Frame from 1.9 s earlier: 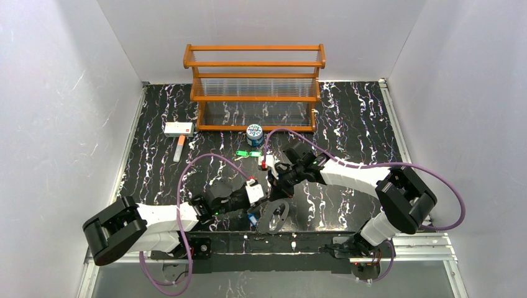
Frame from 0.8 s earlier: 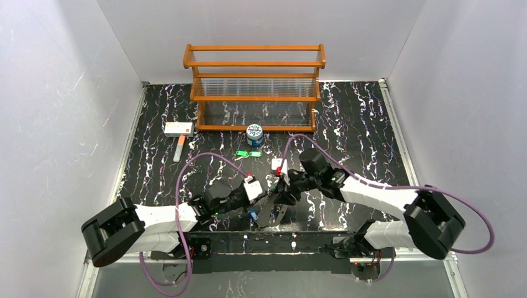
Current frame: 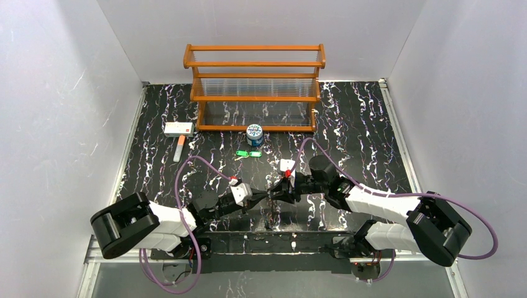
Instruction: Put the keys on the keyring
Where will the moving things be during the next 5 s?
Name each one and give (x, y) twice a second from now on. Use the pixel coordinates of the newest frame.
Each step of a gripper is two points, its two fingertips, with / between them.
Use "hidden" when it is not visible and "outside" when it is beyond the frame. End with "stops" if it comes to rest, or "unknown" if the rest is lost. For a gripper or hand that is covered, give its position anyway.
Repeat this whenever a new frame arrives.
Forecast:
robot's left gripper: (269, 193)/(270, 194) (270, 193)/(270, 195) (270, 194)/(270, 195) (271, 194)/(271, 196) (267, 186)/(270, 195) (260, 181)/(264, 191) (265, 194)/(267, 200) (270, 197)/(271, 198) stops

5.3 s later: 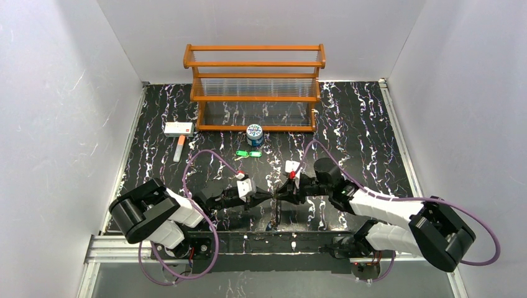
large metal keyring plate: (277, 212) (277, 210) (276, 209) (275, 204) (272, 193) (269, 184) (258, 180) (253, 180) (260, 186) (263, 185) hidden
blue-tagged key: (270, 226) (262, 224) (265, 222) (265, 219) (258, 210) (251, 204) (245, 200) (242, 198) (248, 202) (243, 198) hidden
yellow-tagged key: hidden hidden (274, 220) (272, 215) (268, 208) (264, 202) (255, 196) (253, 195) (262, 205) (253, 200) (222, 193)
robot's left gripper: (273, 195)/(274, 196) (274, 194)/(274, 195) (275, 192)/(275, 194) (277, 193)/(277, 194) (276, 192)/(276, 193) (263, 178)/(264, 179) (257, 170)/(258, 171) (240, 166)/(241, 168) (264, 175)/(265, 177) (253, 165)/(254, 167) (221, 164)/(222, 166)
robot's right gripper: (276, 198)/(277, 192) (276, 195)/(277, 189) (278, 193)/(278, 190) (279, 192)/(280, 187) (279, 195)/(280, 186) (278, 193)/(286, 174) (284, 174)/(301, 163) (286, 172)/(304, 164) (288, 173)/(307, 167) stops

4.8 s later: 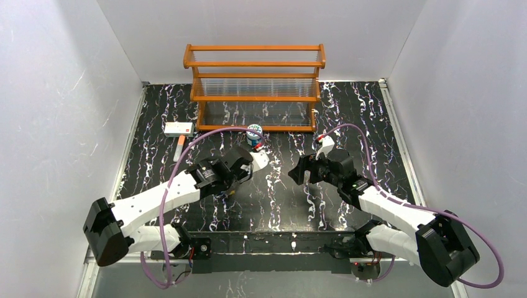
large metal keyring plate: hidden hidden (252, 195) hidden hidden hidden hidden (235, 179) stops
blue-tagged key: (225, 195) hidden (227, 199) hidden hidden hidden hidden (218, 187) (218, 187) hidden hidden
yellow-tagged key: (231, 192) (224, 197) (239, 205) hidden hidden hidden hidden (221, 193) (221, 193) (221, 193) hidden
green-tagged key: hidden hidden hidden hidden (203, 155) (247, 165) hidden (253, 170) hidden hidden hidden
robot's left gripper: (229, 166)/(230, 167) (216, 166)/(217, 168) (246, 174)/(247, 175) (229, 161)/(230, 162) (208, 160)/(208, 161) (242, 181)/(242, 183) (258, 163)/(275, 183) (230, 169)/(249, 168) (218, 169)/(231, 166) (227, 181)/(233, 179) (229, 183)/(234, 181)
robot's right gripper: (289, 172)/(306, 168) (290, 172)/(307, 169) (293, 171)/(309, 169) (294, 173)/(310, 171) (293, 174)/(309, 172) (295, 173)/(312, 172) (290, 174)/(305, 172) (272, 175)/(282, 172) (251, 173)/(259, 168) (248, 177)/(253, 174) (244, 178)/(246, 177)

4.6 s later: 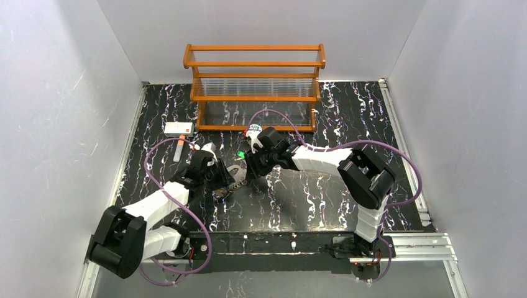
robot's left gripper: (228, 182)/(234, 180) (230, 183)/(235, 181) (233, 184)/(234, 183) (235, 184)/(236, 184) (233, 182)/(234, 181) (235, 180)/(236, 180) (236, 186)/(237, 185) (236, 186)/(238, 185) (235, 185)/(241, 184) (233, 188)/(237, 187) (235, 191)/(238, 190)
robot's right gripper: (246, 178)/(252, 175) (243, 178)/(245, 177) (243, 181)/(243, 181) (242, 181)/(243, 181) (242, 181)/(246, 178) (247, 173)/(252, 165) stops

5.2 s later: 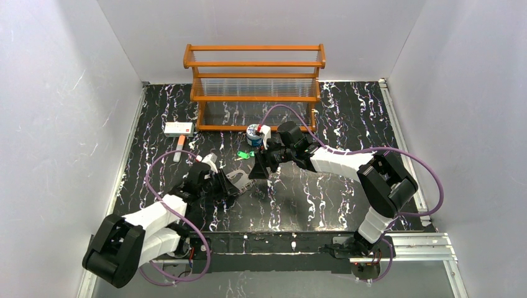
large metal keyring plate: (236, 182) (237, 182) (237, 182) (240, 184) (243, 186) (246, 187) (246, 187) (248, 176) (248, 181) stops
robot's left gripper: (235, 191)/(238, 190) (237, 190)/(238, 189) (238, 185)/(239, 185) (242, 185)/(243, 185) (248, 186)/(249, 186) (249, 186)/(250, 186) (249, 186)/(250, 187) (248, 185)/(249, 185) (244, 178)/(250, 182) (240, 186)/(250, 191) (241, 190)/(247, 193)
robot's right gripper: (248, 176)/(254, 168) (248, 177)/(254, 168) (249, 175)/(255, 166) (253, 183)/(257, 170) (253, 187)/(252, 173) (251, 188)/(250, 181) (249, 188)/(247, 182) (248, 187)/(248, 187) (249, 186)/(249, 186) (251, 182)/(251, 182) (252, 182)/(252, 182)

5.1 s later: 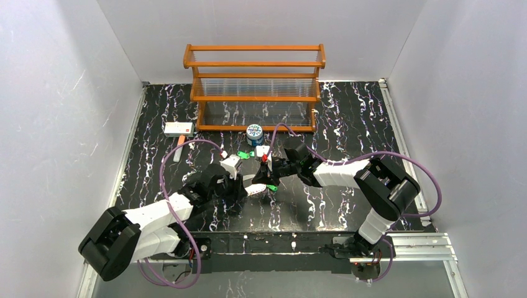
large metal keyring plate: (250, 184) (250, 185) (251, 184) (251, 182) (252, 181) (255, 184) (261, 194) (261, 196) stops
green-tagged key: (272, 188) (272, 188) hidden hidden hidden (273, 196) (271, 204) (269, 210) stops
robot's left gripper: (242, 191)/(247, 193) (244, 192)/(247, 193) (247, 190)/(248, 190) (251, 187)/(252, 188) (252, 188)/(253, 188) (247, 176)/(254, 183) (242, 174)/(250, 181) (254, 184)/(257, 192) (252, 183)/(256, 189) (256, 186)/(259, 192) (259, 192)/(261, 199)
robot's right gripper: (252, 182)/(252, 182) (252, 182)/(252, 182) (253, 183)/(253, 177) (253, 188)/(253, 180) (252, 189)/(252, 185) (252, 186)/(252, 186) (259, 185)/(259, 185) (262, 187)/(262, 187) stops

